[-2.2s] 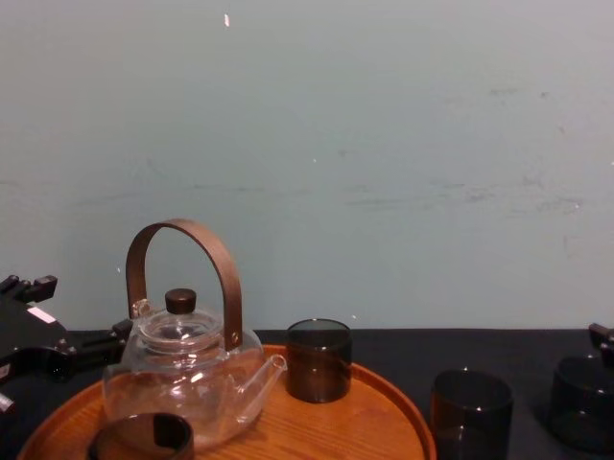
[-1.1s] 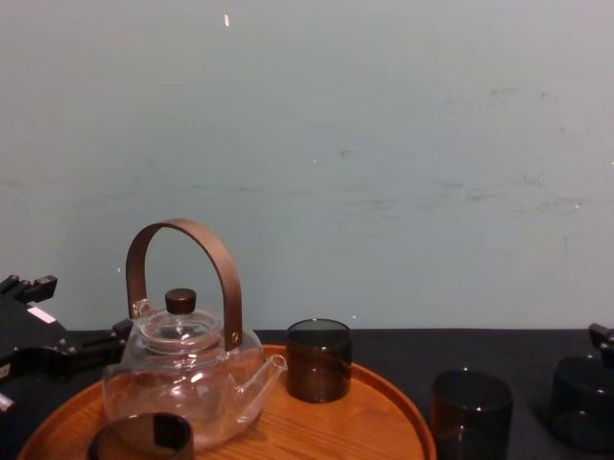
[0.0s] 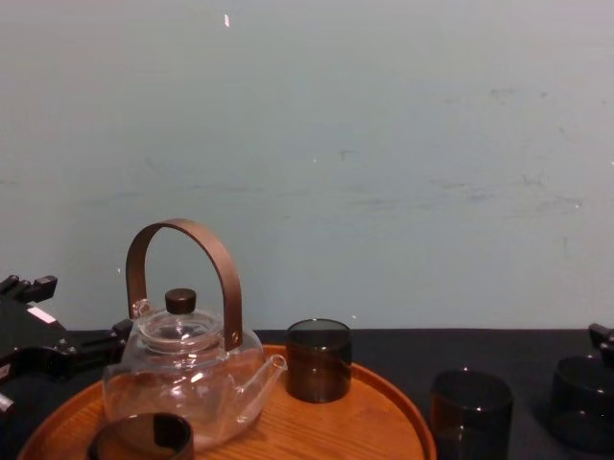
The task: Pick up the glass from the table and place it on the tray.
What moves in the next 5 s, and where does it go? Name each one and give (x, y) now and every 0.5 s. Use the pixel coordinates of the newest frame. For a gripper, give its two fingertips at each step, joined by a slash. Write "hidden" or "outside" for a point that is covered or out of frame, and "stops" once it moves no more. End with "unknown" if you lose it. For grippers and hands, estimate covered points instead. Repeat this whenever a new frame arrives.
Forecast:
right gripper: (593, 333)/(612, 311) (578, 338)/(612, 311) (553, 362)/(612, 327) (546, 381)/(612, 343) (528, 395)/(594, 359) (490, 415)/(560, 379) (466, 422)/(534, 392) (449, 423)/(515, 396) (440, 423)/(506, 395) (435, 420)/(502, 393) (433, 416)/(498, 391)

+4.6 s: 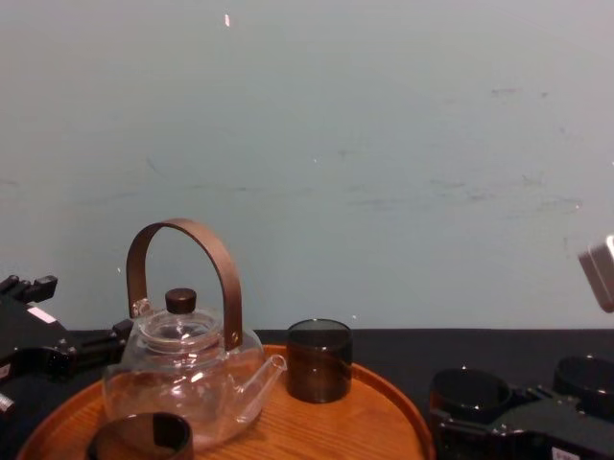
smoked glass cup: (468, 417) (468, 417) (467, 417) (468, 415) (458, 400) (420, 396) (368, 405) (319, 421) (279, 439) (255, 452) (241, 456)
right gripper: (435, 420)/(501, 393) (433, 415)/(498, 390) (432, 410)/(495, 387) (433, 408)/(494, 385) (422, 394)/(484, 370) (382, 393)/(447, 365) (327, 406)/(397, 373) (277, 425)/(349, 386) (236, 447)/(308, 403) (212, 458)/(285, 421) (198, 458)/(271, 429)

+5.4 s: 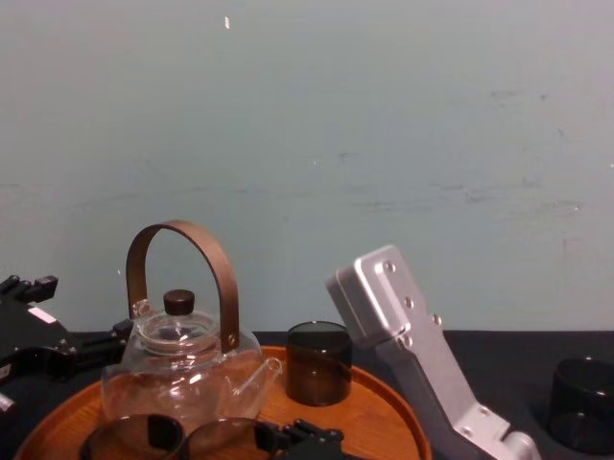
right gripper: (187, 458)/(260, 436) (184, 458)/(263, 444) (185, 458)/(270, 426) (206, 446)/(291, 391) (303, 438)/(382, 385) (410, 438)/(483, 391) (482, 453)/(550, 416) (511, 455)/(576, 438) (550, 433)/(595, 408) (589, 410)/(612, 379) (583, 401)/(612, 372)

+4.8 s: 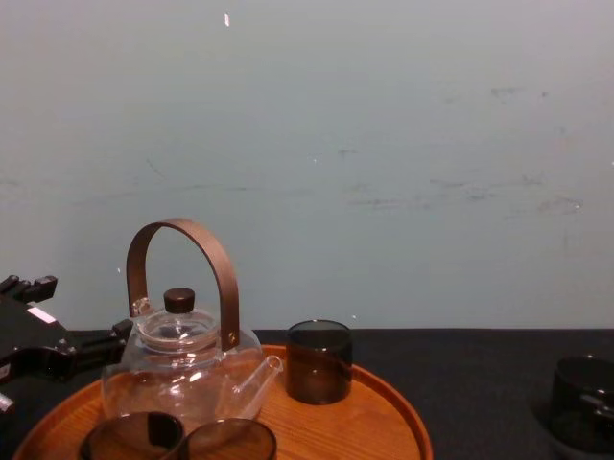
smoked glass cup: (587, 404) (587, 404) (587, 404) (587, 404) (587, 404) (584, 402) (584, 402) (576, 387) (506, 381) (436, 375) (379, 382)
right gripper: (584, 403)/(612, 374) (580, 397)/(612, 368) (572, 390)/(612, 363) (560, 385)/(612, 360) (555, 385)/(612, 362) (556, 385)/(612, 366) (556, 384)/(612, 366) (552, 368)/(610, 350) (480, 365)/(539, 343) (409, 361)/(468, 336) (350, 370)/(407, 341)

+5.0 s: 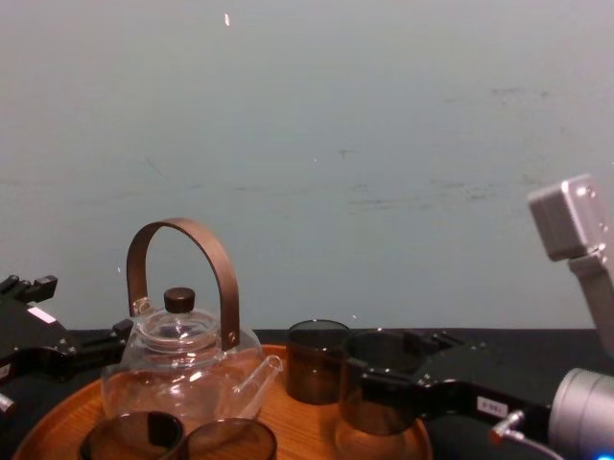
smoked glass cup: (379, 382) (358, 393) (347, 399) (342, 403) (342, 406) (342, 411) stops
right gripper: (350, 370)/(407, 341) (329, 382)/(386, 351) (317, 389)/(374, 356) (311, 393)/(368, 359) (313, 387)/(372, 352) (318, 371)/(380, 335) (353, 346)/(420, 313) (454, 326)/(523, 301) (508, 320)/(579, 301) (515, 319)/(586, 300) (513, 319)/(584, 300)

